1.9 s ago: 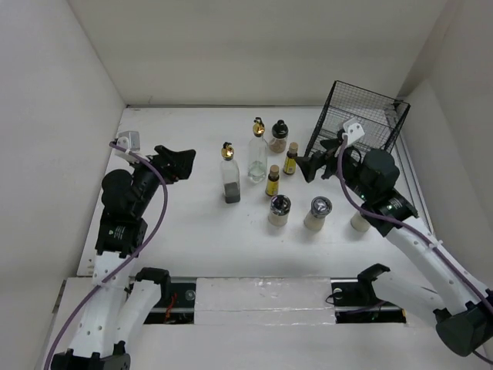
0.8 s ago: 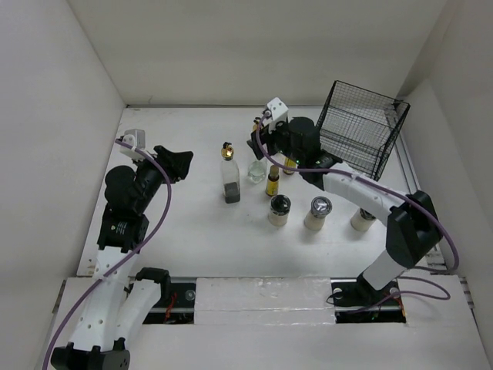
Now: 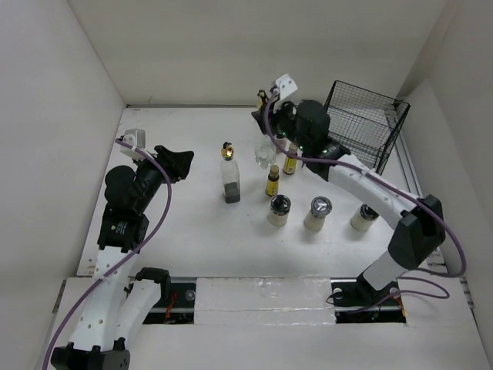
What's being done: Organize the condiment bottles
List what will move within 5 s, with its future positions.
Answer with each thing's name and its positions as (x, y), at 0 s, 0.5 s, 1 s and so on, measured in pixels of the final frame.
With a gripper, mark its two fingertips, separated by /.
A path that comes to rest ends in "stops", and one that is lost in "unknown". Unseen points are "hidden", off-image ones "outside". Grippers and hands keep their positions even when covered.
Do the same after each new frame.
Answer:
clear glass bottle with gold spout: (265, 133) (341, 60) (357, 69) (361, 72) (347, 100) (344, 108) stops
gold-spout bottle with dark contents: (230, 174) (230, 174) (230, 174) (230, 174) (230, 174) (230, 174) (230, 174) (230, 174) (230, 174) (233, 162) (322, 83)
robot's right gripper: (253, 111)/(260, 106) (340, 27)/(351, 27) (360, 39)/(370, 40) (375, 35)/(384, 37) (359, 65)/(367, 67) (344, 81)/(359, 86) (333, 62)/(338, 62) (242, 161)/(250, 137) (214, 167)/(218, 147) (215, 160)/(217, 153) (310, 60)/(320, 54)

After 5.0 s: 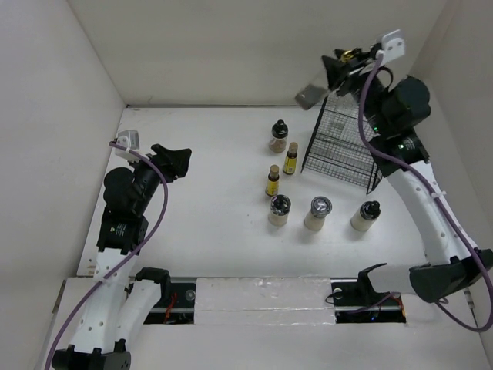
gold-spout bottle with dark contents: (327, 79) (377, 83) (392, 80) (387, 96) (372, 121) stops
small yellow-label bottle: (290, 159) (290, 159) (290, 159) (290, 159) (290, 159) (290, 159) (290, 159) (290, 159) (290, 158) (318, 121) (325, 127)
robot's right gripper: (321, 55)/(331, 50) (383, 52)/(393, 52) (402, 51)/(412, 53) (401, 72)/(410, 75) (387, 98)/(394, 102) (385, 84)/(404, 92) (303, 110)/(311, 108) (285, 143)/(298, 138) (287, 146)/(294, 144) (318, 104)/(326, 103) (331, 110)/(339, 109)

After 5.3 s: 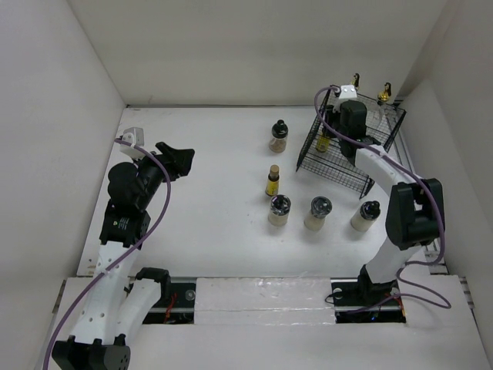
black-lid jar of brown spice: (279, 136) (279, 136) (279, 136) (279, 136) (291, 126) (327, 108) (355, 125) (349, 133) (341, 145) hidden (341, 147)
robot's right gripper: (325, 123)/(332, 123) (322, 119)/(337, 118) (293, 112)/(303, 109) (273, 126)/(284, 122) (274, 124)/(280, 122) (356, 87)/(364, 86) (361, 110)/(369, 110) (354, 118)/(360, 118) (342, 129)/(350, 129) (335, 117)/(335, 117) (276, 194)/(288, 183)

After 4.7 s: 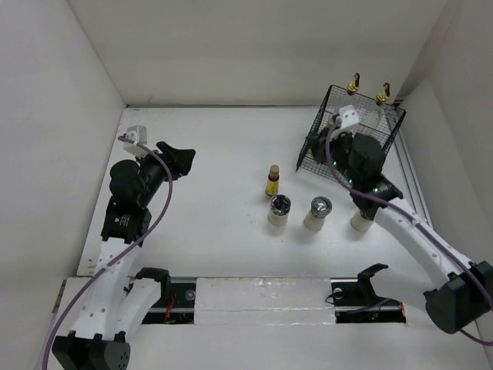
black-lid jar of white powder: (279, 210) (282, 204) (296, 181) (333, 137) (376, 143) (372, 141) (364, 153) hidden (363, 156) (363, 156) hidden
small yellow-label bottle: (273, 180) (273, 180) (273, 180) (273, 180) (273, 180) (273, 180) (273, 180) (273, 180) (273, 180) (273, 180) (302, 149)
robot's right gripper: (307, 135)/(309, 134) (273, 198)/(284, 188) (276, 196)/(278, 194) (341, 121)/(346, 120) (389, 120)/(394, 121) (380, 115)/(384, 116) (368, 139)/(376, 141) (336, 116)/(336, 116) (256, 172)/(272, 160) (265, 171)/(273, 167) (294, 139)/(302, 136)

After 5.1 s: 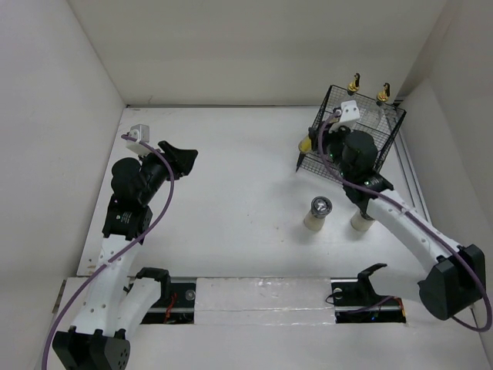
small yellow-label bottle: (311, 140) (326, 147) (322, 152) stops
silver-lid shaker jar: (317, 214) (317, 214) (317, 214) (317, 214) (318, 211) (324, 198) (346, 160) (346, 154) (342, 157) (343, 161) (344, 163)
robot's right gripper: (309, 127)/(317, 125) (324, 133)/(332, 133) (310, 138)/(331, 135) (303, 170)/(327, 165) (308, 213)/(328, 210) (312, 198)/(330, 195) (338, 148)/(358, 149) (341, 141)/(360, 142) (337, 144)/(355, 146) (333, 152)/(357, 155) (365, 168)/(387, 176)

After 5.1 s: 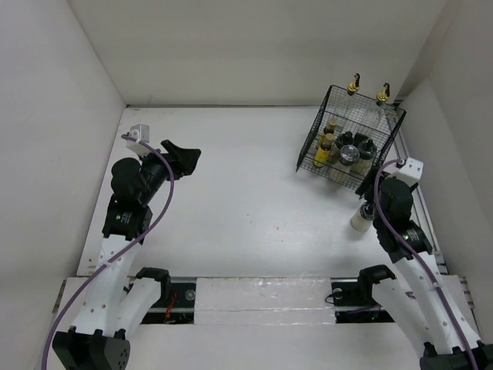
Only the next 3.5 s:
black-lid jar of white powder: (365, 216) (365, 216) (367, 208) (368, 184) (364, 165) (361, 167) (359, 169) (358, 170)
robot's right gripper: (367, 176)/(388, 185) (366, 196)/(380, 202) (369, 201)/(375, 203) (377, 151)/(384, 153) (377, 142)/(383, 144) (367, 155)/(373, 158) (366, 134)/(393, 144) (308, 146)/(329, 125)

